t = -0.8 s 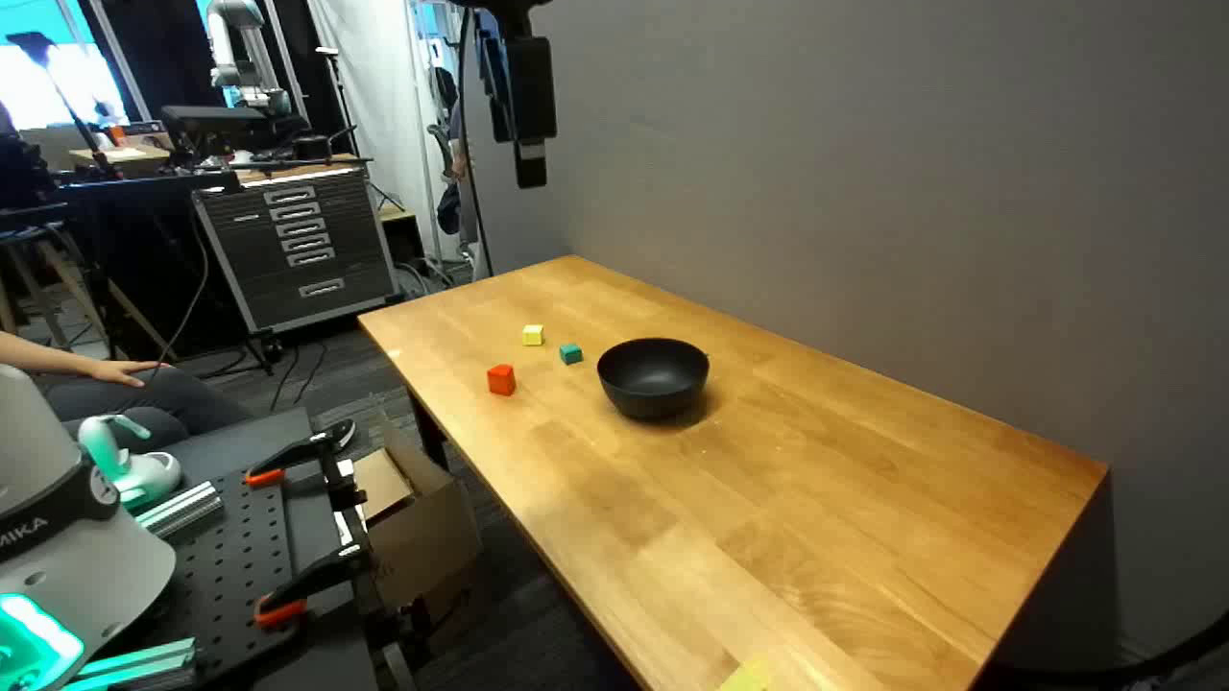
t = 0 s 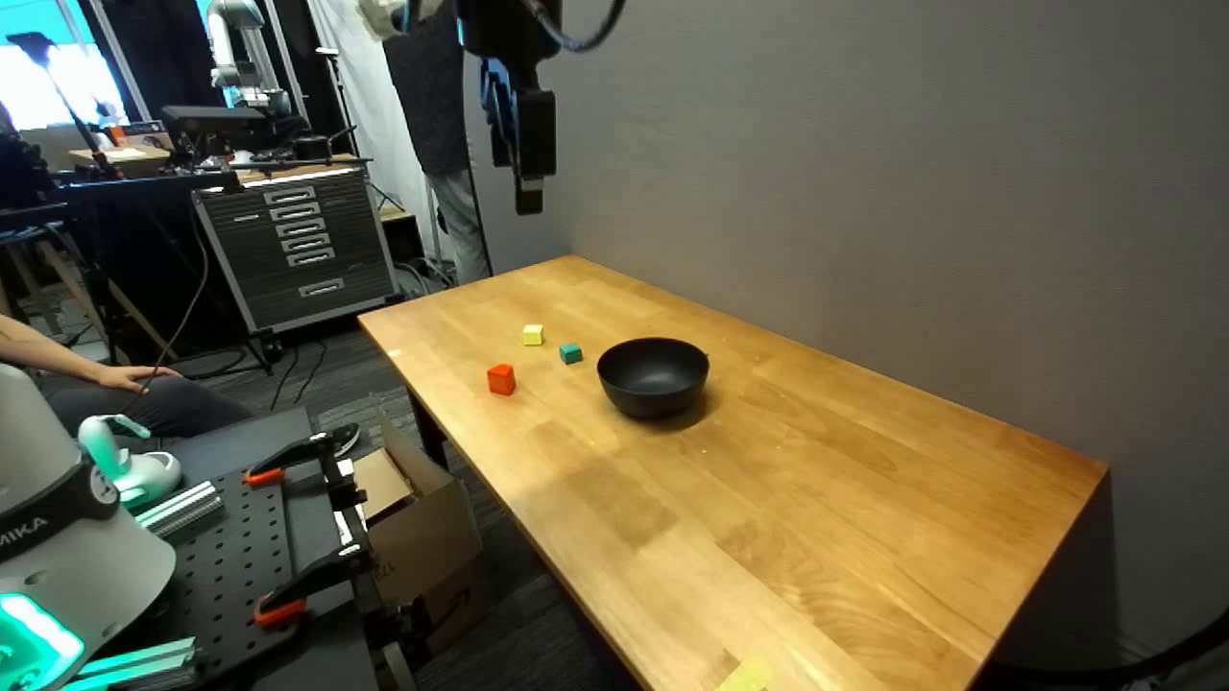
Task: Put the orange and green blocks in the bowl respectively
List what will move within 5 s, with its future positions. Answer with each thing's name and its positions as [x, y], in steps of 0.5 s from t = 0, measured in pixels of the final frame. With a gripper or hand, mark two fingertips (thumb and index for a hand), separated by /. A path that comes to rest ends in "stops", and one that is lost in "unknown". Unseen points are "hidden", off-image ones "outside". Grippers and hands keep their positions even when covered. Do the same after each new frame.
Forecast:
orange block: [501, 380] [501, 380] [501, 380] [501, 380] [501, 380] [501, 380] [506, 378] [526, 370] [570, 340] [622, 365] [640, 381]
human hand on the left: outside outside outside outside outside outside [8, 286]/[27, 298] outside [10, 261]/[23, 269] [32, 249]/[55, 258] [41, 237]/[62, 249]
gripper: [530, 214]/[506, 171] [487, 286]/[461, 247] [464, 345]/[431, 316] [472, 363]/[432, 342] [496, 369]/[450, 359] [522, 377]/[475, 372] [533, 377]/[489, 372] [523, 383]/[504, 381] [588, 343]/[567, 343] [647, 311]/[620, 317] [637, 324]/[589, 320]

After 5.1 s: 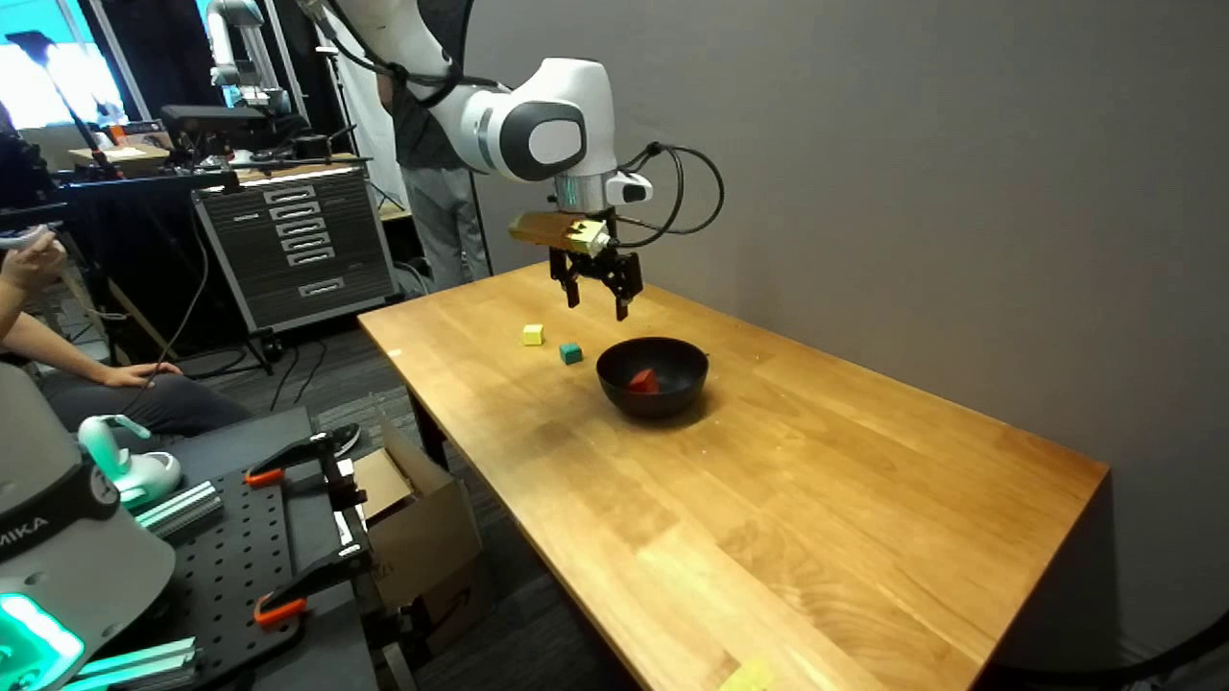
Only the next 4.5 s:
green block: [570, 353] [570, 353] [570, 353] [571, 353] [572, 353] [575, 353] [605, 347] [653, 331] [675, 392] [681, 403]
human hand on the left: [42, 234]/[61, 248] [45, 244]/[69, 245] [47, 255]/[72, 257] [54, 255]/[82, 267] [51, 254]/[80, 267] [43, 258]/[71, 272] [33, 244]/[63, 259] [27, 255]/[62, 266] [15, 269]/[43, 279] outside
gripper: [622, 318]/[577, 308] [586, 317]/[552, 291] [550, 349]/[520, 320] [564, 360]/[530, 338] [590, 365]/[552, 349] [591, 361]/[565, 352] [617, 353]/[600, 349] [669, 336]/[650, 335] [702, 342]/[673, 340] [656, 332]/[614, 312]

